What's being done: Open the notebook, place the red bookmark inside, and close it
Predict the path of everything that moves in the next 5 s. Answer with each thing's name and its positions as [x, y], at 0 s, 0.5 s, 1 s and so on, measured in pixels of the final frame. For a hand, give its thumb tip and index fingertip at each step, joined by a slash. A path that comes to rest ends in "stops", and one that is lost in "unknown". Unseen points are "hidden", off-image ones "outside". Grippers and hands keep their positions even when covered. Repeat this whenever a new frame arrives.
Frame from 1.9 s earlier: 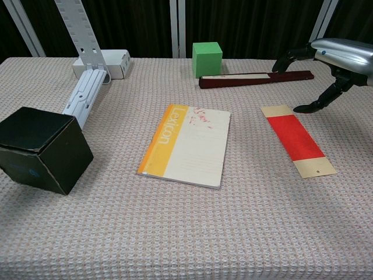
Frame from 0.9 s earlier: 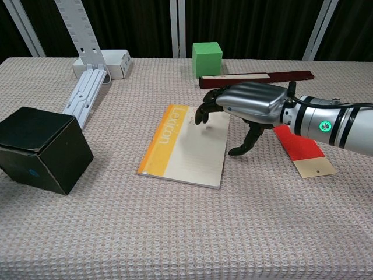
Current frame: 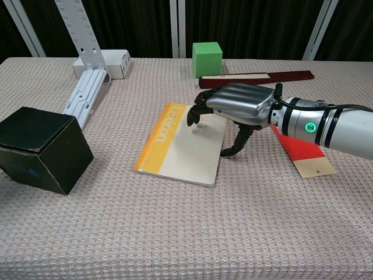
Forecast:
yellow and white notebook: [183, 144] [178, 142] [173, 138] [166, 136] [162, 137] [176, 141] [219, 146] [242, 147] [230, 151] [213, 151] [210, 151]
silver and black robot hand: [221, 154]/[189, 125] [215, 148]/[186, 118] [208, 142]/[187, 120] [197, 138]/[184, 126] [191, 140]/[183, 135] [207, 143]/[201, 138] [254, 135]/[244, 130] [245, 113]/[240, 110] [181, 127]/[175, 125] [144, 133]/[108, 130] [153, 109]/[108, 95]

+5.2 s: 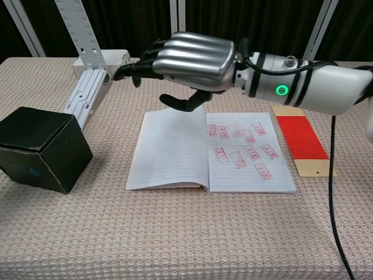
red bookmark with tan ends: [304, 141] [304, 141] [304, 141] [304, 141] [305, 141] [310, 141] [301, 133] [268, 124] [229, 143] [224, 146] [225, 148]
silver and black robot hand: [161, 97]/[114, 78] [308, 124]/[267, 91] [345, 148]/[293, 123] [337, 155]/[284, 141] [331, 157]/[284, 147] [332, 157]/[291, 150] [321, 151]/[285, 142] [286, 145]/[251, 133] [248, 161]/[210, 150] [244, 164]/[200, 151] [245, 166]/[194, 149]

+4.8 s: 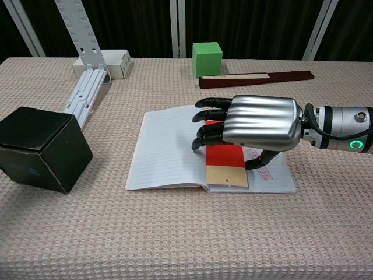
silver and black robot hand: [245, 166]/[194, 149] [247, 167]/[194, 148] [255, 159]/[199, 132] [273, 124]/[232, 105] [267, 133]/[229, 112] [255, 140]/[217, 120] [252, 141]/[214, 120] [251, 143]/[212, 123] [257, 129]/[216, 103] [233, 177]/[176, 148] [197, 195]/[134, 154]

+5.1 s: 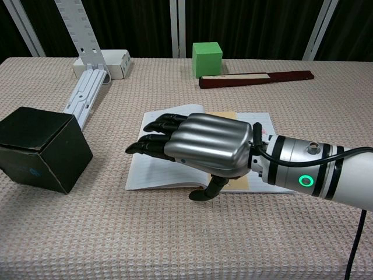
yellow and white notebook: [210, 151] [210, 151] [200, 142] [206, 138] [216, 135] [227, 137] [236, 146] [237, 149] [236, 149] [230, 149] [224, 149]
red bookmark with tan ends: [226, 151] [226, 151] [217, 148] [218, 146] [219, 144] [219, 143] [219, 143] hidden hidden hidden hidden
silver and black robot hand: [190, 196]/[126, 152] [175, 192]/[118, 152] [155, 164]/[111, 140] [161, 152]/[116, 120] [164, 141]/[116, 100] [177, 132]/[129, 84] [225, 129]/[180, 85] [286, 122]/[248, 93] [303, 110]/[271, 94] [282, 110]/[255, 91] [278, 102]/[252, 80]

